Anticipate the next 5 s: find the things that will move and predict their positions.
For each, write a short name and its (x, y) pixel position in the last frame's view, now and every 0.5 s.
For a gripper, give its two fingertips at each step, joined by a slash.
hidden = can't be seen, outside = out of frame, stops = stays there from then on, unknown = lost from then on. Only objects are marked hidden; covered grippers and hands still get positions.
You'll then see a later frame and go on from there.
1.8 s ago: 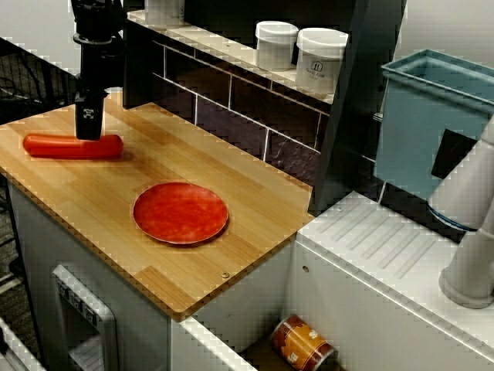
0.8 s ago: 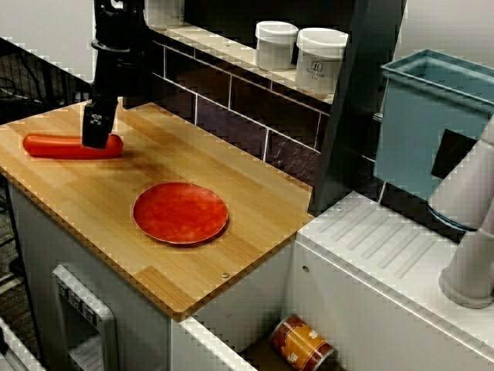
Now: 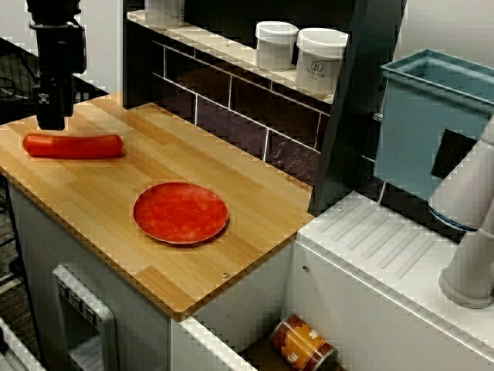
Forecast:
red toy sausage: (73, 147) (73, 147) (73, 146) (73, 147) (73, 151) (96, 134) (124, 156) (151, 178) (179, 200) (174, 200) (172, 200)
black robot gripper: (52, 128)/(63, 115) (57, 140)/(65, 127) (62, 153)/(67, 139) (66, 163)/(69, 150) (64, 165)/(69, 152) (82, 149)/(94, 136) (108, 173)/(121, 158) (134, 197)/(149, 181) (161, 220)/(177, 203) (157, 216)/(174, 192) (142, 192)/(160, 172)

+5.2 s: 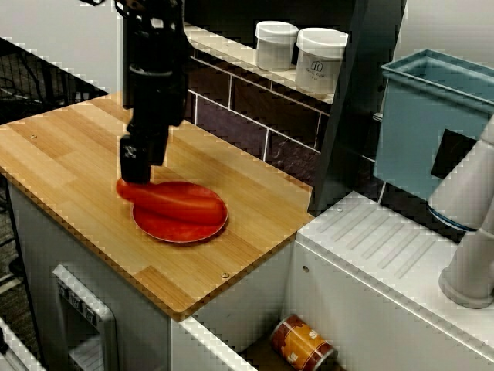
red toy sausage: (171, 201) (171, 200) (170, 201) (169, 205) (168, 205) (168, 206) (161, 195) (142, 163) (120, 106) (80, 107) (80, 119)
round red plate: (180, 212) (180, 212) (180, 212) (180, 212) (180, 212) (180, 212) (176, 212) (168, 213) stops
black robot gripper: (135, 182)/(153, 165) (123, 164)/(142, 149) (123, 159)/(144, 144) (126, 178)/(149, 159) (140, 210)/(160, 185) (157, 228)/(173, 203) (155, 217)/(168, 199) (139, 182)/(150, 166) (123, 123)/(128, 110) (85, 122)/(87, 110) (83, 130)/(86, 117)

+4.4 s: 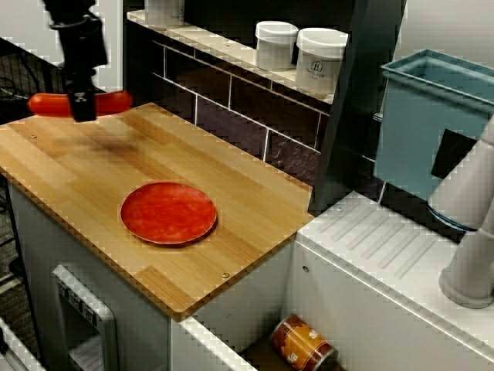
red toy sausage: (79, 104) (80, 116) (80, 128) (81, 141) (81, 148) (81, 148) (81, 147) (81, 149) (82, 152) stops
black robot gripper: (85, 121)/(87, 108) (83, 129)/(86, 116) (82, 137)/(85, 124) (81, 144)/(84, 131) (70, 123)/(72, 108) (65, 90)/(67, 78) (62, 89)/(65, 77) (56, 120)/(59, 105) (66, 131)/(70, 116) (76, 136)/(79, 121) (83, 144)/(83, 127)

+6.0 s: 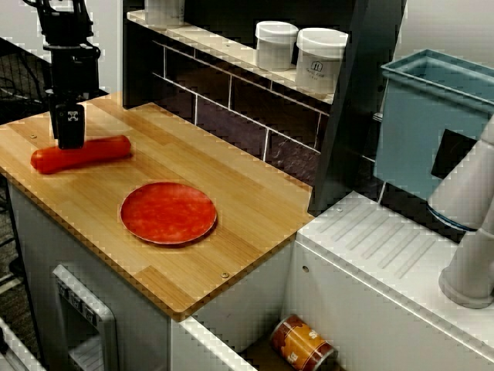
red toy sausage: (81, 154) (82, 154) (83, 156) (82, 155) (82, 147) (92, 143) (107, 150) (137, 175) (156, 192) (159, 197) (161, 202)
black robot gripper: (71, 148)/(65, 137) (74, 149)/(67, 137) (80, 163)/(73, 144) (84, 165)/(78, 148) (85, 158)/(82, 144) (91, 157)/(94, 142) (101, 166)/(111, 151) (131, 192)/(141, 176) (144, 199)/(154, 183) (132, 180)/(142, 163) (120, 161)/(130, 144)

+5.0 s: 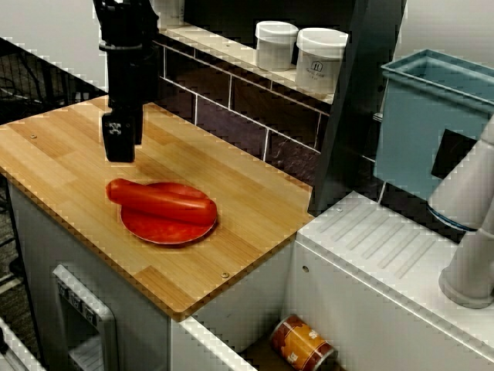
red toy sausage: (161, 202) (161, 202) (161, 202) (161, 202) (161, 202) (161, 202) (157, 208) (150, 202) (137, 150) (114, 117) (108, 120)
black robot gripper: (120, 161)/(130, 144) (112, 141)/(121, 126) (103, 122)/(112, 107) (113, 153)/(125, 136) (128, 181)/(142, 160) (156, 208)/(164, 186) (154, 225)/(162, 204) (145, 219)/(154, 201) (134, 164)/(139, 149) (114, 130)/(115, 117) (105, 134)/(105, 120)

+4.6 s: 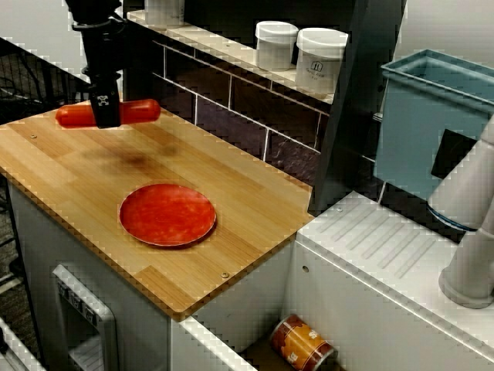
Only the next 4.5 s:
red toy sausage: (108, 114) (111, 123) (119, 133) (117, 132) (115, 133) (110, 133) (111, 130) (127, 156) (148, 187) (156, 198)
black robot gripper: (109, 127)/(110, 114) (106, 138)/(106, 124) (111, 147)/(108, 133) (110, 144)/(107, 131) (105, 143)/(103, 131) (98, 142)/(97, 129) (95, 138)/(99, 125) (105, 165)/(115, 151) (123, 198)/(137, 182) (133, 209)/(147, 192)

